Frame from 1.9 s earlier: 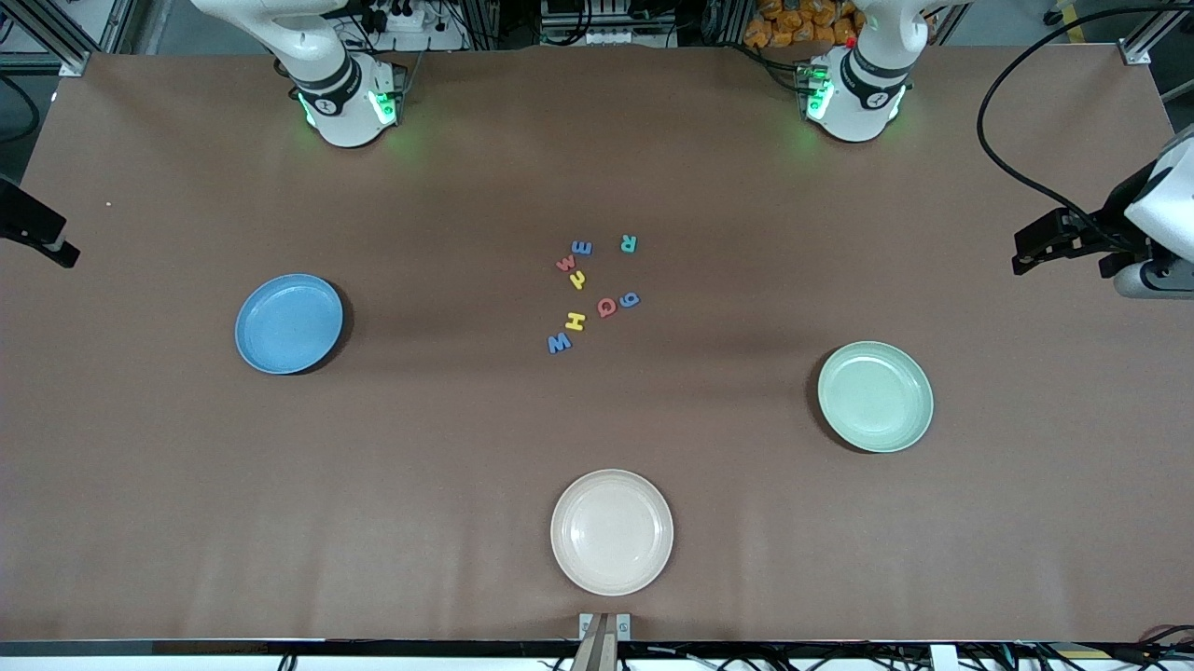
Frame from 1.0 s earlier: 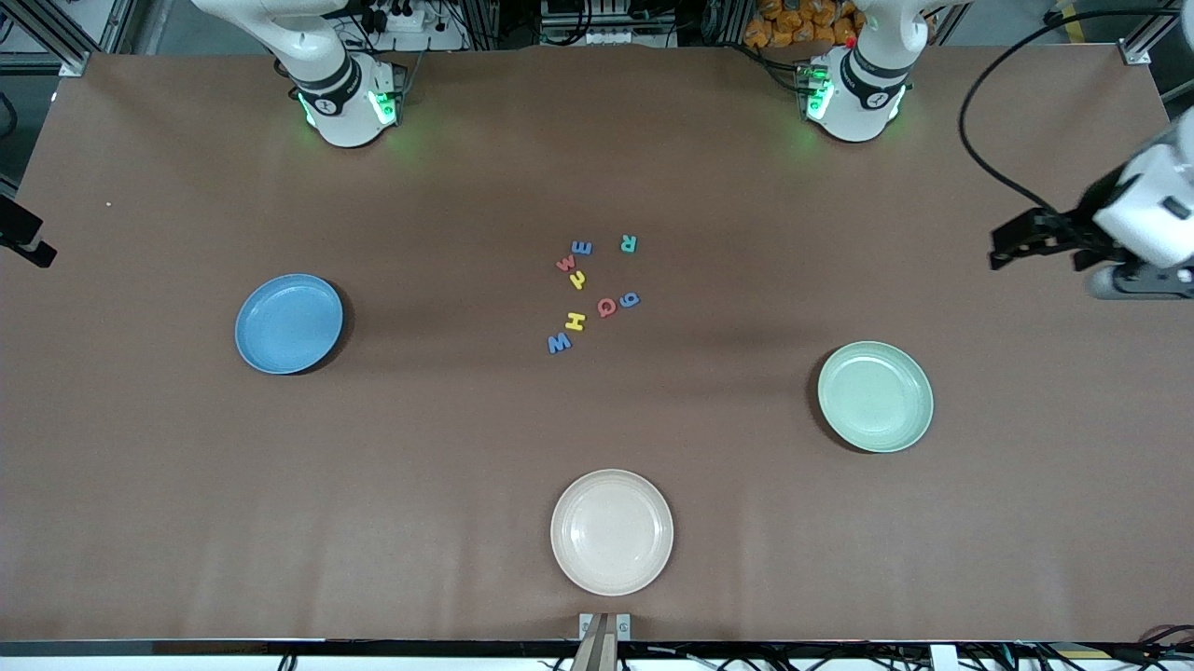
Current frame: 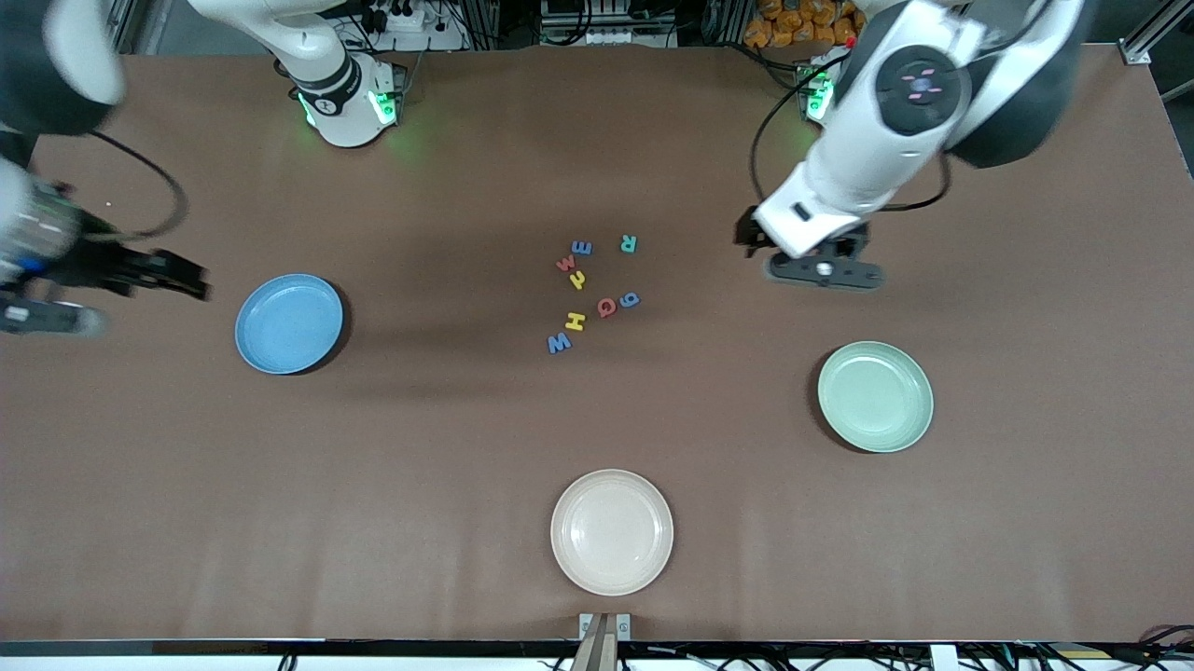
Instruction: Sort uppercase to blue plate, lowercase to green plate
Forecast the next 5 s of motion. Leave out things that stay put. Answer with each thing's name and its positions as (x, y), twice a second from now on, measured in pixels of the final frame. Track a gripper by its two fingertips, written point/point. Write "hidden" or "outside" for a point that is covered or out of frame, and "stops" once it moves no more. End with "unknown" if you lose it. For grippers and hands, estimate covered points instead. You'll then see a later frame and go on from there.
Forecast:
robot's left gripper: (751, 253)/(815, 260) (677, 260)/(732, 271) (659, 276)/(705, 300) (631, 273)/(667, 304) (617, 275)/(645, 305) (619, 286)/(639, 311) (625, 293)/(641, 314) (669, 325)/(679, 334) (738, 353)/(754, 360) (835, 387)/(851, 389) (872, 391)/(888, 391)
robot's right gripper: (138, 291)/(207, 294) (322, 317)/(382, 323) (381, 321)/(436, 327) (382, 324)/(436, 332) (382, 330)/(435, 338) (406, 334)/(458, 340) (472, 342)/(521, 343) (515, 349)/(563, 349) (545, 352)/(584, 350) stops

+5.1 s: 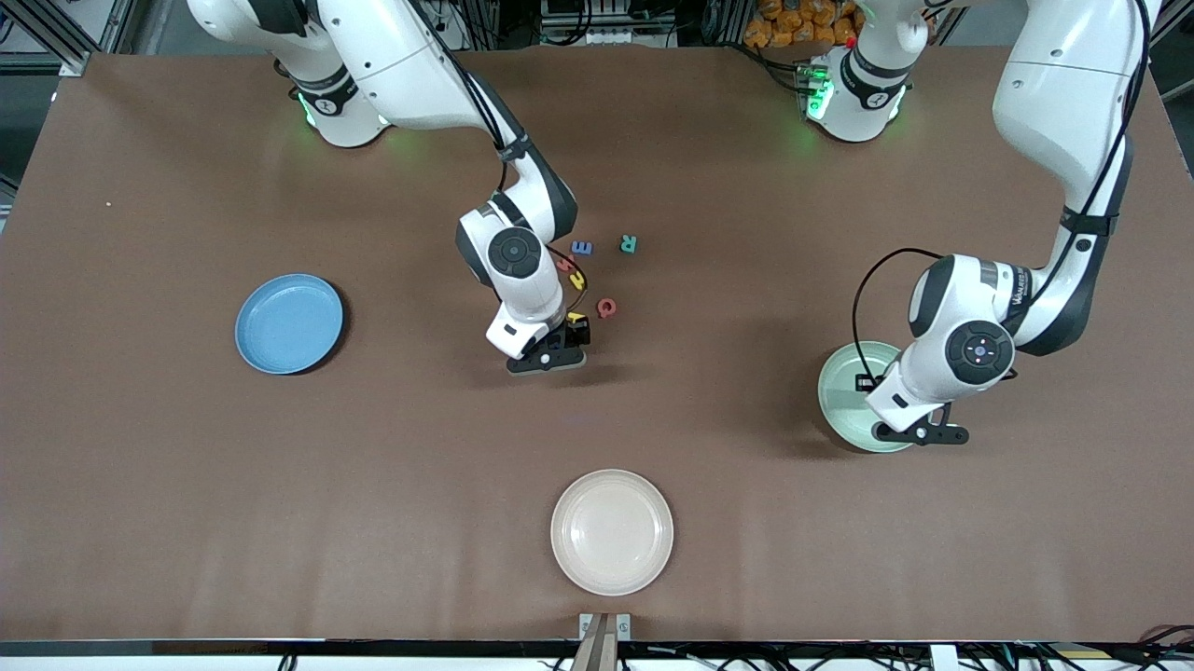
robot's left gripper: (876, 393)/(892, 394) (859, 402)/(909, 403) (814, 386)/(870, 392) (724, 348)/(778, 351) (647, 305)/(699, 306) (586, 288)/(630, 297) (555, 275)/(587, 286) (556, 266)/(582, 275) (556, 270)/(581, 270) (564, 280)/(585, 274) (571, 289)/(591, 279)
robot's right gripper: (538, 355)/(574, 350) (542, 351)/(573, 346) (550, 347)/(571, 344) (524, 352)/(545, 347) (427, 375)/(449, 368) (330, 353)/(352, 346) (285, 333)/(311, 327) (288, 341)/(330, 332) (324, 359)/(374, 354) (351, 382)/(403, 376) (352, 384)/(403, 377)

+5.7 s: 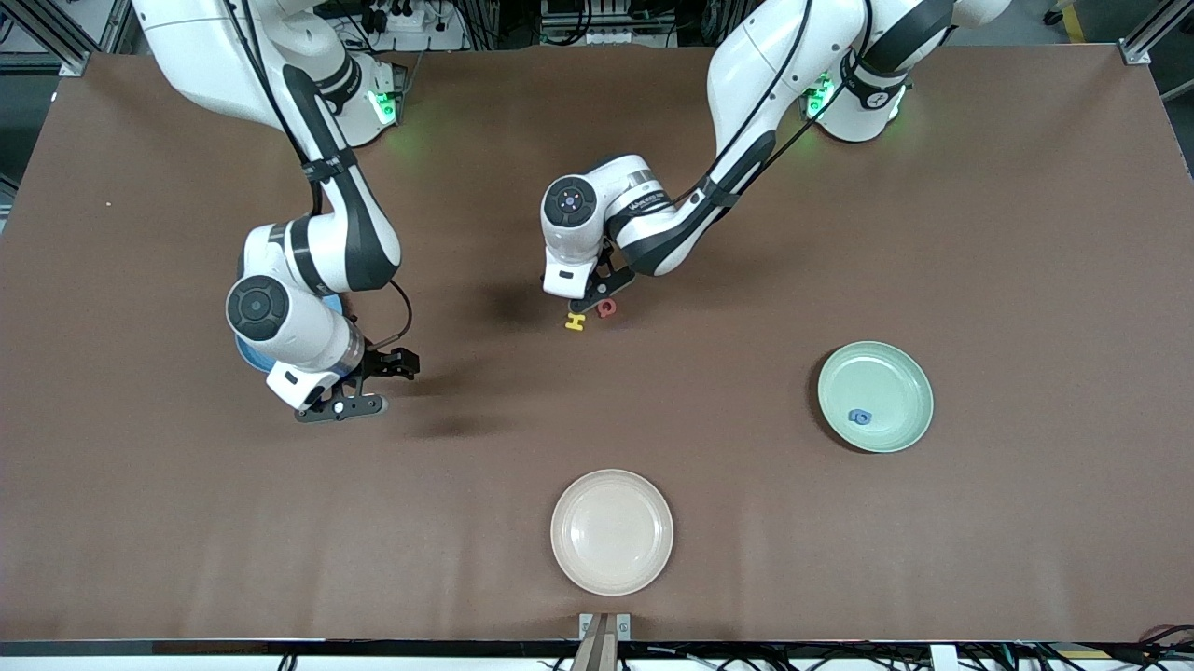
robot's left gripper: (568, 284)/(587, 273) (565, 282)/(583, 271) (569, 285)/(580, 279) (624, 322)/(638, 317) (795, 367)/(810, 367) (869, 377)/(883, 379) (874, 392)/(915, 394) (907, 387)/(969, 392) (929, 357)/(1000, 363) (914, 338)/(986, 346) (864, 315)/(932, 326)
robot's right gripper: (358, 382)/(409, 375) (360, 381)/(411, 373) (378, 374)/(429, 369) (415, 368)/(465, 366) (501, 334)/(549, 337) (547, 317)/(591, 324) (554, 324)/(592, 330) (561, 326)/(589, 330) (568, 327)/(585, 329) (546, 331)/(564, 332) (458, 356)/(477, 354)

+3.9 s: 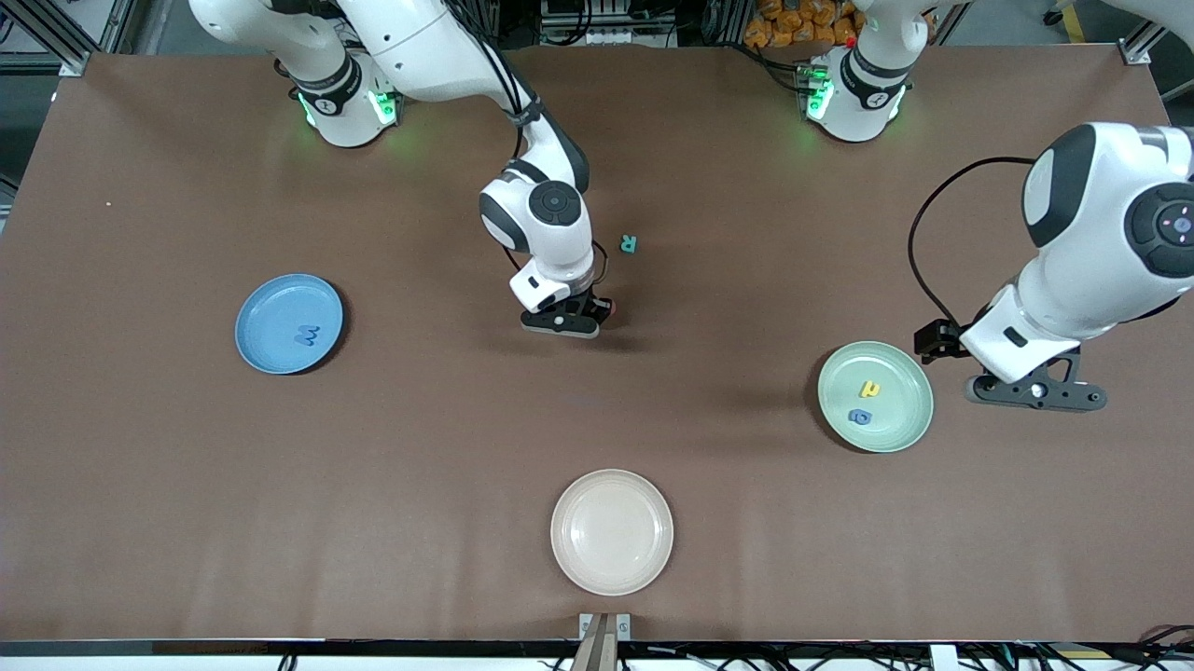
robot's left gripper: (926, 360)/(996, 366) (919, 344)/(991, 352) (882, 321)/(950, 331) (738, 267)/(801, 280) (625, 251)/(683, 262) (573, 241)/(620, 264) (552, 243)/(588, 273) (550, 242)/(577, 271) (554, 252)/(576, 277) (555, 253)/(573, 276) (560, 262)/(567, 272)
robot's right gripper: (568, 327)/(585, 329) (558, 328)/(575, 329) (476, 351)/(495, 349) (380, 375)/(400, 370) (280, 358)/(300, 352) (257, 334)/(279, 326) (249, 341)/(284, 329) (301, 374)/(336, 363) (339, 404)/(376, 392) (354, 411)/(391, 399) (357, 412)/(394, 400)

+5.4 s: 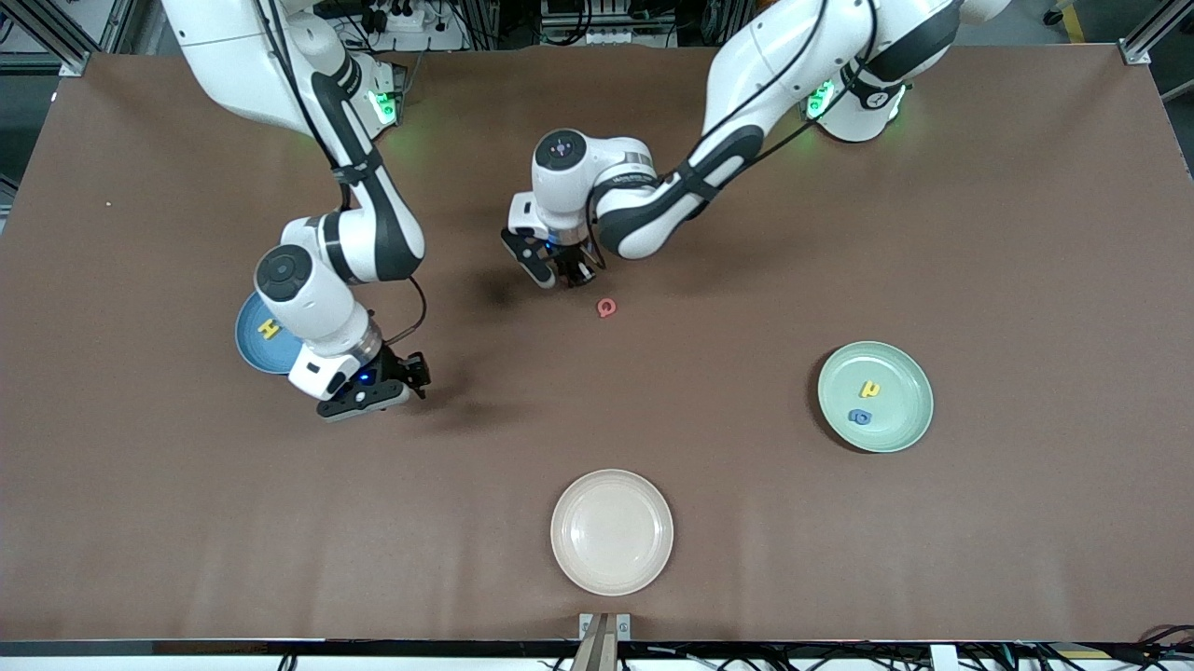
robot's left gripper: (563, 273)/(571, 282) (659, 316)/(672, 325) (834, 385)/(849, 392) (876, 400)/(901, 408) (891, 409)/(944, 428) (882, 395)/(939, 422) (885, 386)/(945, 413) (886, 383)/(946, 410) (865, 372)/(925, 402) (736, 313)/(784, 351) (627, 256)/(657, 300)
robot's right gripper: (383, 406)/(420, 395) (429, 391)/(464, 385) (515, 370)/(549, 372) (573, 338)/(605, 346) (582, 316)/(612, 323) (589, 298)/(617, 304) (597, 299)/(614, 303) (589, 306)/(607, 308) (486, 361)/(504, 361) (357, 368)/(377, 364) (304, 308)/(322, 305)

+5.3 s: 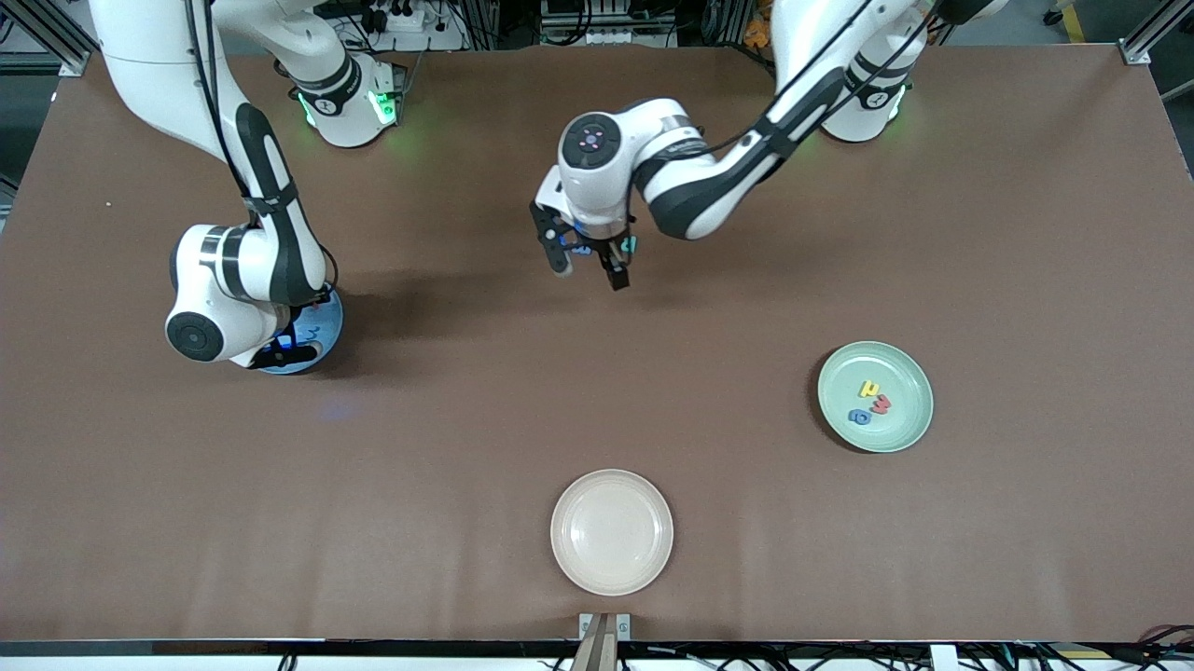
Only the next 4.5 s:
robot's left gripper: (597, 237)/(615, 281) (575, 222)/(578, 257) (580, 227)/(580, 254) (585, 226)/(584, 251) (581, 231)/(580, 254) (581, 232)/(580, 254) (579, 237)/(578, 258) (577, 239)/(576, 260) (576, 244)/(576, 259) (590, 264)/(591, 276)
robot's right gripper: (301, 293)/(322, 290) (305, 314)/(345, 306) (355, 351)/(398, 345) (389, 363)/(432, 358) (437, 356)/(480, 353) (457, 351)/(499, 352) stops

